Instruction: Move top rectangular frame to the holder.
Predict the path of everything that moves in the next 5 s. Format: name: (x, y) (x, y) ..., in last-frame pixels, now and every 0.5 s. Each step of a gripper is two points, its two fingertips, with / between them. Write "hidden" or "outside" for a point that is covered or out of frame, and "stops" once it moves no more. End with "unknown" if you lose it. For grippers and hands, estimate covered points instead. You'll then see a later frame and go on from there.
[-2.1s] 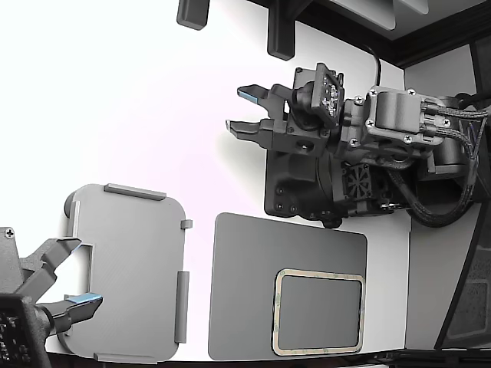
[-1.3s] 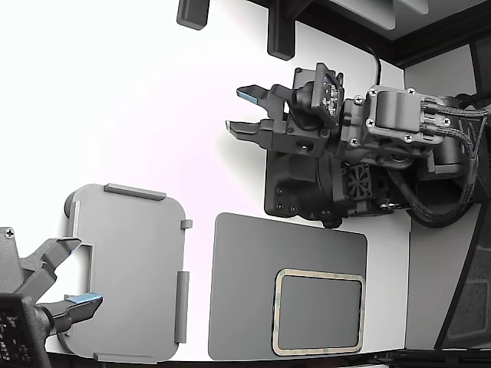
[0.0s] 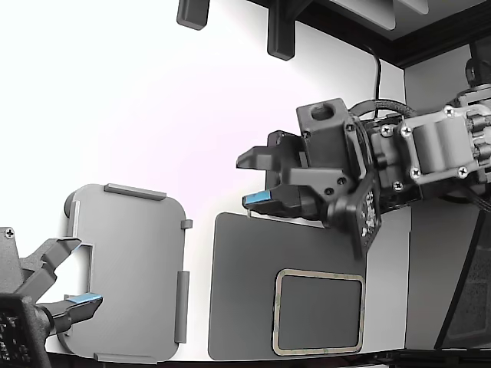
rectangular frame with tan tape: (320, 313) (320, 313) (320, 313) (320, 313) (320, 313) (320, 313) (320, 313) (321, 314) (318, 321) (299, 337) (256, 344)
right gripper: (236, 163)/(243, 202) (255, 258)/(272, 273) (278, 310)/(299, 313) (282, 329)/(303, 330) (267, 328)/(290, 329) (265, 326)/(287, 327) (269, 325)/(282, 326) (273, 326)/(278, 327) (271, 328)/(277, 329) (258, 318)/(263, 321) (232, 282)/(236, 287)

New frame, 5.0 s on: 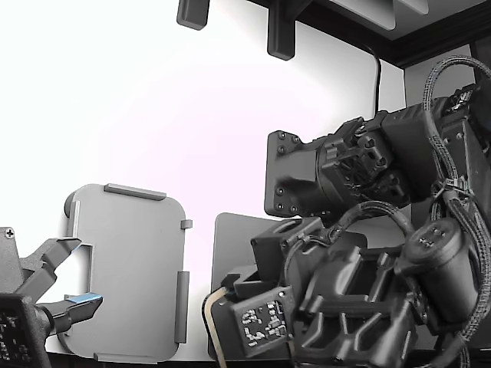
rectangular frame with tan tape: (256, 344) (187, 322) (158, 298) (144, 281) (134, 276) (135, 274) (136, 275) (136, 276) (135, 275) stops
right gripper: (232, 282)/(236, 287) (192, 237)/(193, 242) (169, 210)/(168, 215) (153, 195)/(153, 200) (143, 192)/(143, 197) (144, 193)/(143, 199) (143, 194)/(143, 200) (142, 195)/(141, 200) (141, 194)/(140, 199) (140, 193)/(139, 199) (138, 193)/(137, 202)

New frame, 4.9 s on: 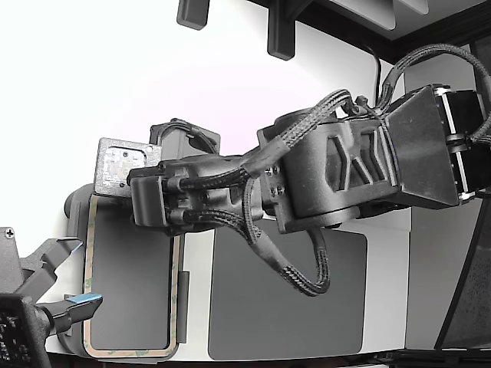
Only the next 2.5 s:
right gripper: (138, 194)/(137, 200) (139, 189)/(137, 209) (132, 169)/(127, 190) (193, 87)/(182, 116) (234, 71)/(223, 105) (238, 90)/(230, 125)

